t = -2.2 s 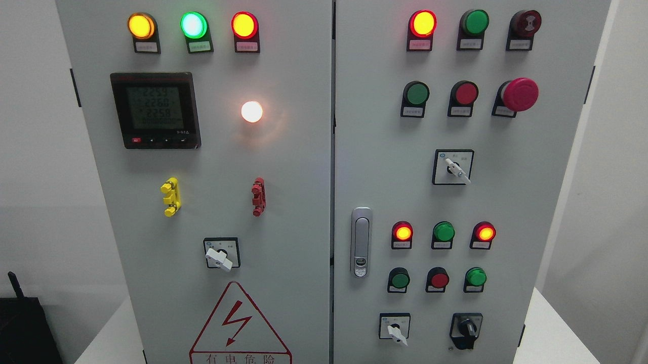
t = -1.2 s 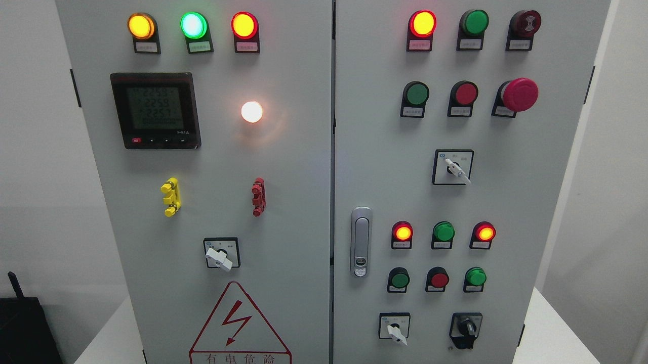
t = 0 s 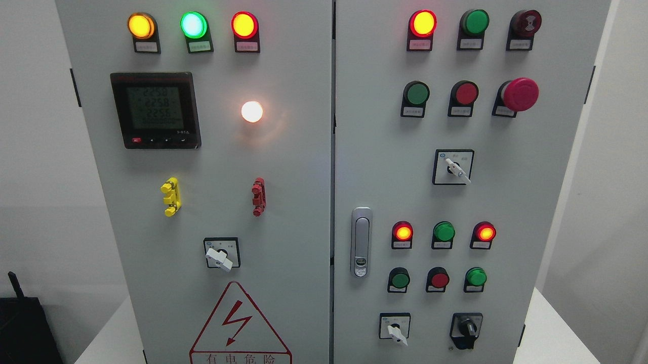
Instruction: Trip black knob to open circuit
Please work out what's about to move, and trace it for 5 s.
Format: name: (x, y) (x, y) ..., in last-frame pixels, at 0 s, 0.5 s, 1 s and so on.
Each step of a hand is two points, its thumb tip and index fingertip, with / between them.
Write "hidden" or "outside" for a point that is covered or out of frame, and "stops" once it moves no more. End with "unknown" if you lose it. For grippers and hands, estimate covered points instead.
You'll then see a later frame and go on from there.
robot hand: outside outside outside outside outside outside (496, 363)/(495, 348) (488, 363)/(487, 345) (480, 363)/(479, 344) (477, 363)/(476, 342) (475, 363)/(474, 342)

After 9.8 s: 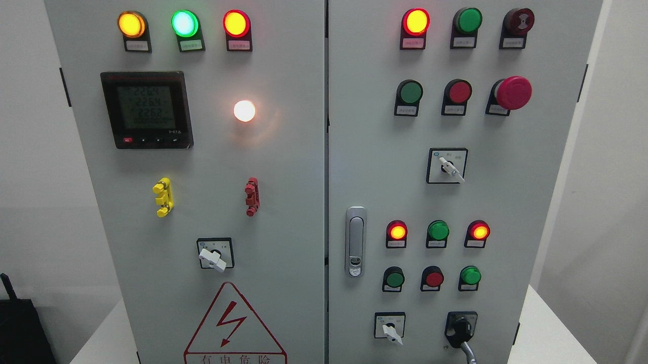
robot hand: (464, 363)/(464, 343) (463, 363)/(463, 343) (463, 363)/(463, 343) (462, 363)/(462, 342) (462, 363)/(462, 342) (463, 363)/(463, 342) (466, 363)/(466, 341) (470, 363)/(469, 341) (476, 363)/(474, 338) (481, 363)/(478, 346) (488, 363)/(486, 359)

